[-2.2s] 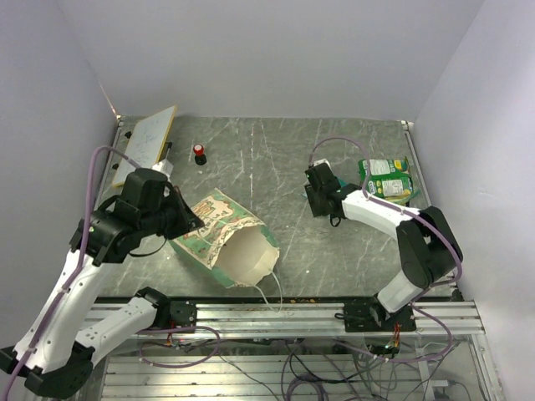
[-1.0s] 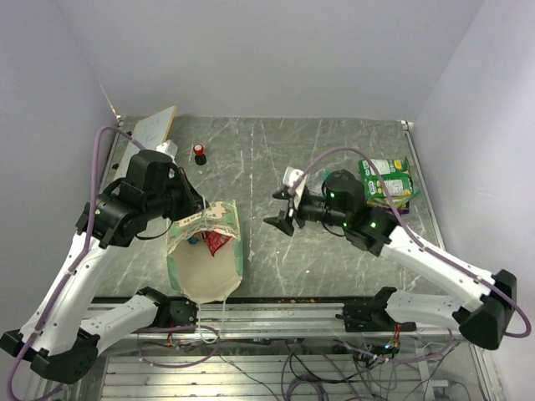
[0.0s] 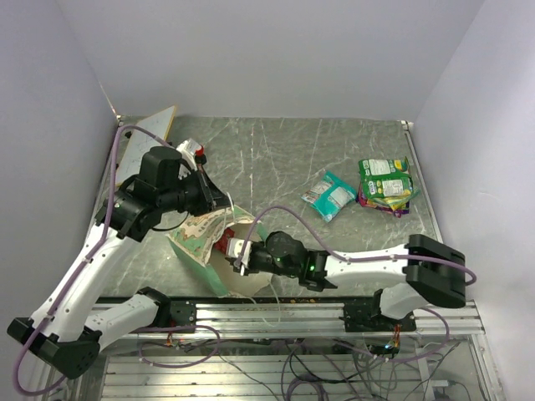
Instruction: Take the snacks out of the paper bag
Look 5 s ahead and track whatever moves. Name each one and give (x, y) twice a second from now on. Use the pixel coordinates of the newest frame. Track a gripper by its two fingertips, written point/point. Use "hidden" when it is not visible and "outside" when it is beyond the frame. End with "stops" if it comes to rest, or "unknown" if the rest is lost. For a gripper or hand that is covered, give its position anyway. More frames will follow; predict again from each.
green paper bag: (217, 251) (217, 249) (217, 248) (217, 246) (217, 244) (212, 236) (209, 229) (208, 226) (208, 224) (204, 220) (197, 212)
robot's left gripper: (232, 202)/(232, 202) (237, 205)/(237, 205) (236, 209)/(236, 209) (243, 207)/(243, 207) (243, 209)/(243, 209) (244, 207)/(244, 207) (239, 209)/(239, 209) (224, 204)/(224, 204) (220, 207)/(220, 207) (225, 202)/(225, 202) (228, 202)/(228, 202)
robot's right gripper: (226, 258)/(227, 248) (220, 253)/(224, 242) (222, 250)/(229, 238) (232, 260)/(241, 244) (214, 248)/(227, 230) (208, 244)/(222, 226) (213, 236)/(217, 231) (223, 242)/(224, 240) (216, 244)/(222, 231) (198, 232)/(208, 214) (193, 215)/(198, 208)

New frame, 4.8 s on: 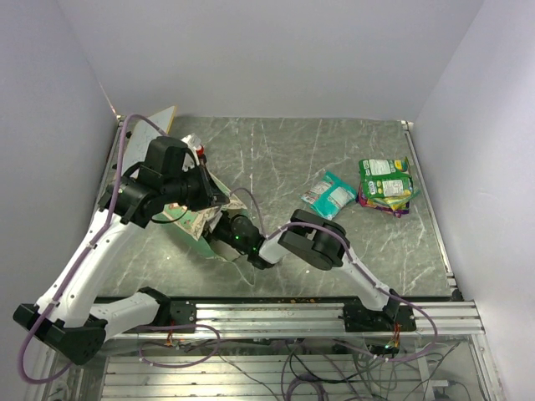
red snack packet: hidden hidden hidden hidden hidden hidden (222, 236) (260, 236) (308, 216) hidden (347, 231)
robot's left gripper: (228, 200)/(228, 200) (223, 206)/(223, 206) (213, 210)/(213, 210) (217, 202)/(217, 202) (221, 205)/(221, 205) (217, 210)/(217, 210) (212, 205)/(212, 205) (211, 202)/(211, 202) (213, 195)/(213, 195) (223, 202)/(223, 202) (224, 204)/(224, 204)
robot's right gripper: (193, 225)/(203, 209) (203, 217)/(204, 216) (225, 234)/(226, 233) (202, 238)/(209, 221) (190, 230)/(200, 209) (199, 223)/(202, 218) (221, 242)/(222, 238) (259, 245)/(261, 240) (306, 215)/(310, 213) (343, 219)/(347, 220) (325, 208)/(348, 210)

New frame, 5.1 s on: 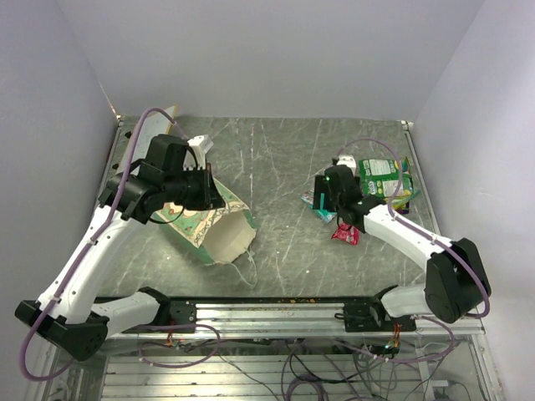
green paper bag: (206, 217) (206, 216) (206, 215) (205, 210) (203, 207) (201, 203) (199, 195) (188, 191) (195, 201) (201, 213) (206, 216)
robot's left gripper: (225, 204)/(225, 204) (233, 194)/(233, 194) (233, 196)/(233, 196) (230, 185)/(230, 185) (219, 182)/(219, 182) (227, 178)/(227, 178) (241, 165)/(241, 165) (254, 206)/(254, 206) (257, 211)/(257, 211) (239, 219)/(239, 219) (236, 218)/(236, 218)
robot's right gripper: (317, 200)/(341, 201) (254, 225)/(271, 208) (245, 217)/(263, 202) (250, 212)/(270, 200) (253, 225)/(272, 221) (252, 234)/(258, 238) (229, 222)/(230, 223) (219, 218)/(220, 218) (220, 220)/(221, 220) (237, 227)/(243, 229) (258, 246)/(267, 238)

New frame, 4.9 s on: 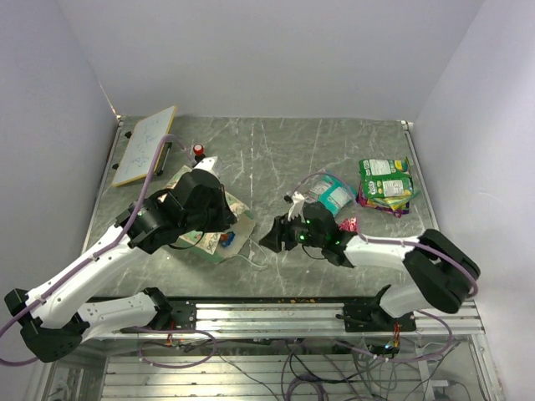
green paper bag: (206, 216) (204, 219) (202, 221) (197, 223) (196, 227) (199, 229) (205, 220) (232, 216) (250, 214) (243, 215) (236, 217)
blue M&M's packet: (220, 236) (220, 236) (218, 235) (217, 234) (222, 233) (244, 231) (288, 206) (317, 195) (335, 194) (333, 210) (334, 214)
robot's left gripper: (235, 219)/(235, 219) (234, 217)/(234, 217) (233, 216)/(233, 216) (234, 214)/(234, 214) (235, 213)/(235, 213) (236, 208)/(236, 208) (245, 181)/(245, 181) (258, 144)/(258, 144) (239, 202)/(239, 202) (225, 192)/(239, 185) (187, 205)/(211, 190)
robot's right gripper: (259, 242)/(269, 237) (231, 243)/(237, 227) (215, 239)/(220, 222) (222, 245)/(227, 230) (230, 238)/(231, 235) (257, 241)/(258, 239) (297, 221)/(299, 219) (340, 191)/(343, 191) (335, 207)/(337, 207) (333, 212)/(336, 212) (329, 193)/(359, 198)

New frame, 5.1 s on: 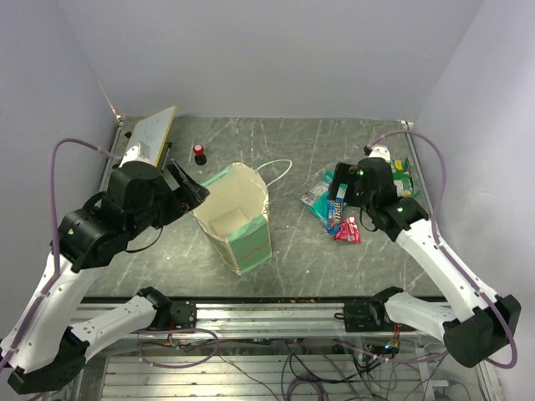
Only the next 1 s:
robot's left gripper: (181, 206)/(206, 191) (122, 182)/(147, 163) (93, 146)/(120, 130)
robot's right gripper: (331, 187)/(362, 192) (354, 137)/(390, 143) (393, 105)/(431, 116)

